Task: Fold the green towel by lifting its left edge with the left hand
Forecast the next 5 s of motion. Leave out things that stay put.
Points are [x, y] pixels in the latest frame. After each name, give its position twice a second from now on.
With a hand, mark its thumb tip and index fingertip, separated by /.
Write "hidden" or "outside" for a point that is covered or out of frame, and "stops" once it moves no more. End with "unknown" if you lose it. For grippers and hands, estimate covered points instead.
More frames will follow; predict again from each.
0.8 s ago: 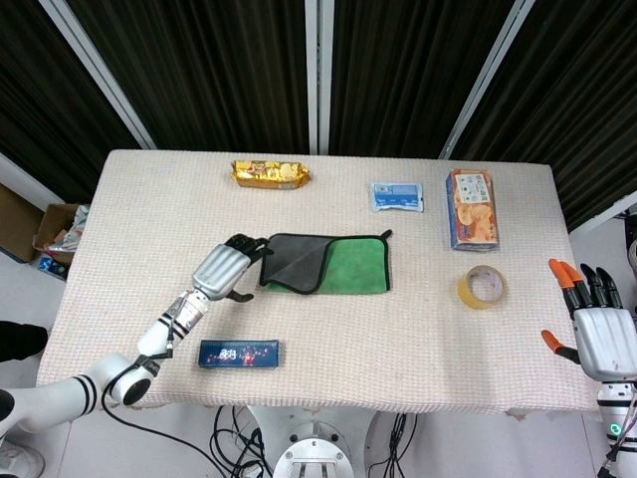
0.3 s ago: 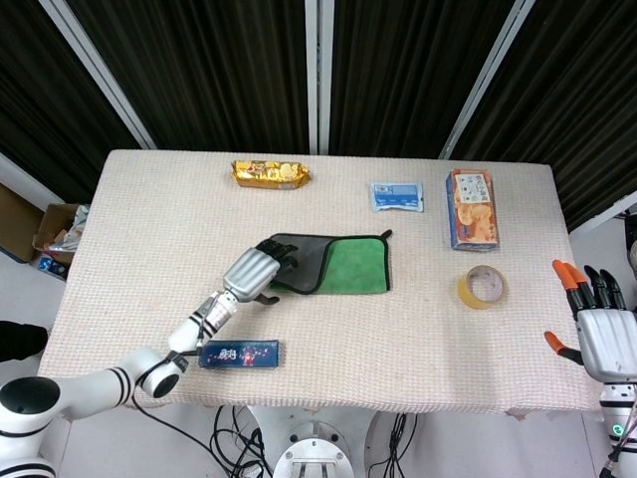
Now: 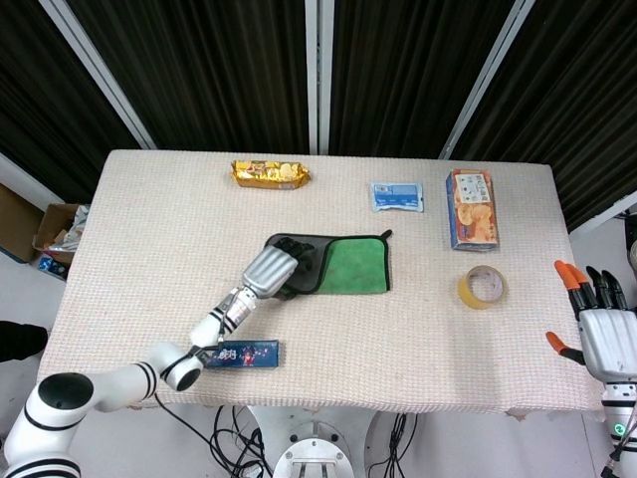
green towel with black trim: [325, 263] [325, 263] [325, 263] [325, 263] [325, 263] [325, 263] [325, 263] [325, 263] [325, 263] [319, 262] [301, 262]
left robot hand: [294, 295]/[310, 266] [294, 277]/[307, 262] [276, 255]/[282, 230] [242, 255]/[256, 221] [241, 262]/[259, 231] [263, 266]/[280, 236] [264, 268]/[278, 234] [263, 266]/[274, 244] [265, 266]/[274, 250] [256, 261]/[263, 243] [240, 259]/[246, 241]

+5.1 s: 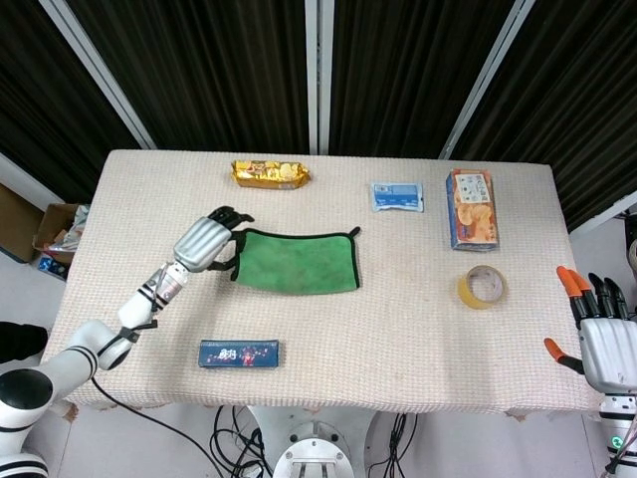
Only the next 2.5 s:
green towel with black trim: [297, 262] [320, 262] [328, 263] stops
left robot hand: [237, 259]/[242, 241] [306, 259]/[312, 240] [353, 272]/[357, 246] [351, 269]/[359, 233] [341, 262]/[362, 213] [217, 227]/[224, 170]
right robot hand: [546, 341]/[559, 268] [559, 342]/[576, 270] [563, 342]/[579, 269] [567, 344]/[584, 271] [565, 341]/[582, 269] [562, 341]/[577, 267]

